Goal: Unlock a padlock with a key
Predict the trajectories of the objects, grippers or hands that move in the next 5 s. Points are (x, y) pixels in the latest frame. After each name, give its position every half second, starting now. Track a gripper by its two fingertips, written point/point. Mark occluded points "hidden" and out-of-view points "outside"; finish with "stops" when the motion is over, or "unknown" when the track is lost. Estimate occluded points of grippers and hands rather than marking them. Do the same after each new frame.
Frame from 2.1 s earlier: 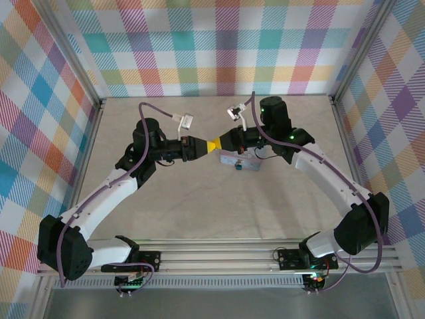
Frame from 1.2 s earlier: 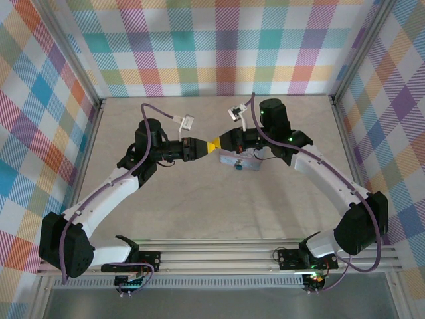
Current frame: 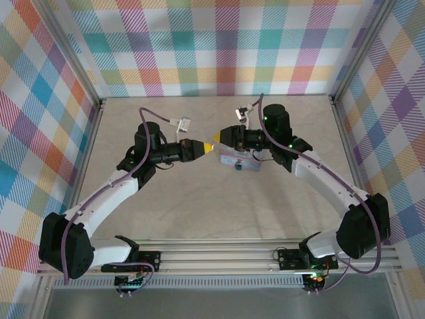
robot's left gripper: (210, 146)/(210, 146) (208, 144)/(208, 144) (208, 143)/(208, 143) (192, 148)/(200, 150) (186, 152)/(197, 156) (197, 150)/(202, 154) (204, 143)/(206, 144) (209, 146)/(210, 147) (209, 146)/(211, 147) (213, 148)/(214, 149) (213, 149)/(213, 149)
robot's right gripper: (215, 136)/(219, 138) (215, 138)/(216, 139) (213, 140)/(213, 140) (219, 138)/(219, 138) (221, 142)/(221, 142) (215, 145)/(215, 145) (213, 143)/(213, 143) (217, 145)/(217, 145) stops

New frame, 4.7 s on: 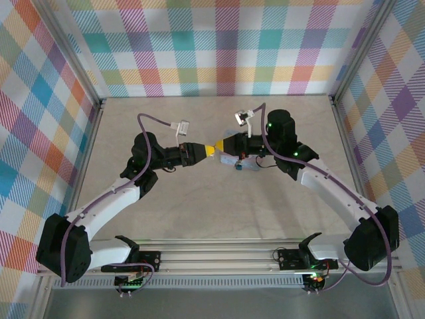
small silver keys on a ring: (213, 154) (213, 156) (209, 163) (207, 165) (208, 164) (209, 163) (211, 162) (211, 160) (214, 151) (213, 148) (213, 147)
robot's left gripper: (213, 149)/(214, 149) (212, 151)/(212, 151) (209, 159)/(209, 159) (206, 163)/(206, 163) (205, 164)/(205, 164) (206, 164)/(206, 164) (207, 163)/(207, 163) (203, 163)/(210, 170) (205, 146)/(208, 147) (207, 144)/(208, 145) (209, 140)/(210, 140)
robot's right gripper: (218, 142)/(218, 142) (217, 143)/(220, 142) (225, 142)/(232, 142) (225, 153)/(234, 154) (220, 149)/(228, 152) (206, 150)/(213, 154) (209, 154)/(211, 156) (210, 150)/(211, 150) (213, 141)/(213, 141) (213, 133)/(213, 133) (212, 134)/(212, 134)

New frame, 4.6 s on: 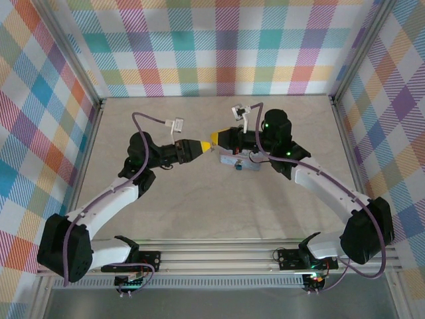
small silver keys on a ring: (212, 148) (213, 147) (213, 147) (213, 146) (212, 148) (209, 156) (206, 167) (206, 169) (206, 171) (207, 175) (207, 177)
small teal padlock: (238, 166) (238, 166) (238, 166) (238, 166) (238, 166) (238, 166) (238, 166) (243, 177) (242, 181) hidden hidden
translucent patterned box: (242, 152) (242, 152) (242, 152) (242, 152) (242, 152) (242, 152) (242, 152) (241, 159) (240, 164) (240, 164) (239, 161)
robot's left gripper: (208, 143)/(209, 144) (209, 140)/(210, 140) (210, 140)/(211, 140) (211, 141)/(212, 142) (211, 144)/(211, 144) (207, 155)/(207, 155) (205, 164)/(205, 164) (205, 167)/(205, 167) (205, 170)/(205, 170) (207, 173)/(207, 173) (207, 175)/(207, 175)
robot's right gripper: (213, 134)/(213, 134) (212, 133)/(212, 133) (211, 133)/(211, 133) (210, 133)/(210, 133) (209, 133)/(213, 132) (226, 130)/(237, 130) (226, 147)/(234, 145) (227, 162)/(234, 160) (236, 165)/(247, 164) (240, 185)/(253, 183) (231, 178)/(242, 177)

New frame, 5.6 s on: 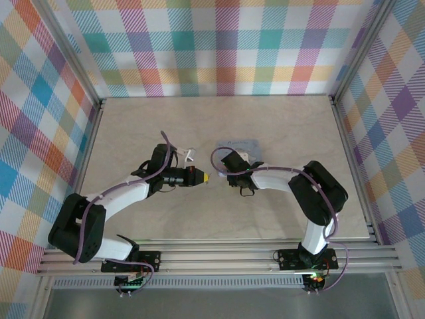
small silver keys on a ring: (208, 179) (207, 181) (211, 185) (215, 181) (219, 175) (222, 173) (224, 172) stops
translucent patterned box: (238, 158) (238, 157) (227, 158) (229, 157) (234, 156) stops
robot's left gripper: (207, 177)/(207, 177) (206, 181)/(206, 181) (209, 184)/(209, 184) (213, 179)/(213, 179) (218, 176)/(218, 176) (222, 172)/(222, 172) stops
robot's right gripper: (235, 175)/(242, 175) (234, 173)/(239, 173) (226, 174)/(231, 174) (227, 167)/(232, 168) (225, 166)/(230, 168) (226, 166)/(230, 168) stops

